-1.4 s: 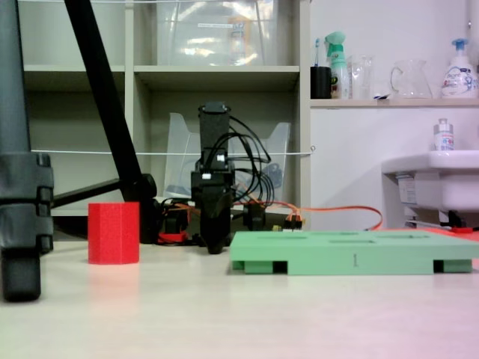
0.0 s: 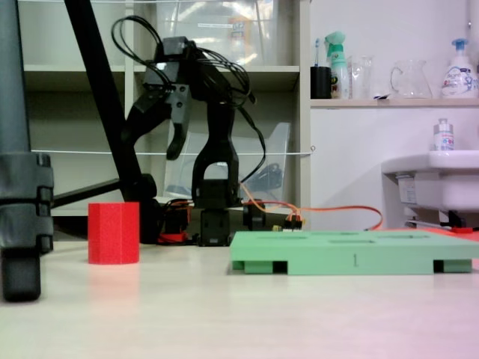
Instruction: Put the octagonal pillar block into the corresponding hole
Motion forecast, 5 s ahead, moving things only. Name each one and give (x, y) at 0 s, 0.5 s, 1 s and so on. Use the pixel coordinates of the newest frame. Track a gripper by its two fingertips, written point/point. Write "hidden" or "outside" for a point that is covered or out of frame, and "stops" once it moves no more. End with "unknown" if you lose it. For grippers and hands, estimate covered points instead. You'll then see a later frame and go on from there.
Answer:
red octagonal pillar block: (114, 233) (114, 233) (114, 233) (114, 232) (118, 232) (118, 229) (195, 183) (286, 182) (334, 195) (338, 202) (337, 206)
gripper: (129, 158)/(162, 160) (90, 185)/(140, 187) (85, 204)/(136, 205) (89, 218)/(142, 217) (92, 229)/(140, 228) (93, 226)/(139, 225) (165, 166)/(207, 165) (285, 166)/(324, 160) (315, 188)/(353, 182) (320, 191)/(357, 185) (318, 196)/(354, 191)

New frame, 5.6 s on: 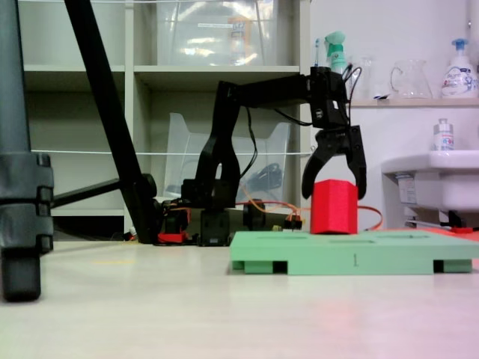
red octagonal pillar block: (335, 209) (335, 208) (335, 207) (335, 207) (334, 207) (333, 206) (334, 207) (335, 207) (334, 205) (335, 212) (335, 227)

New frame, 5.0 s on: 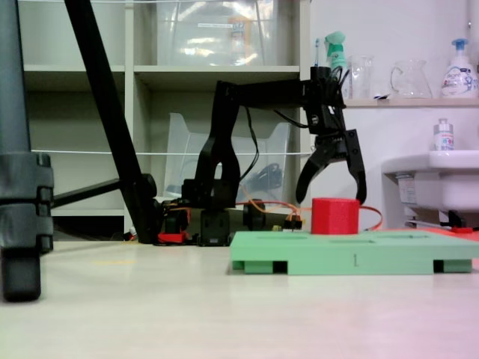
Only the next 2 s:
gripper: (306, 209)/(352, 201) (269, 106)/(294, 118) (198, 159)/(206, 187) (202, 223)/(209, 249) (204, 238)/(210, 259)

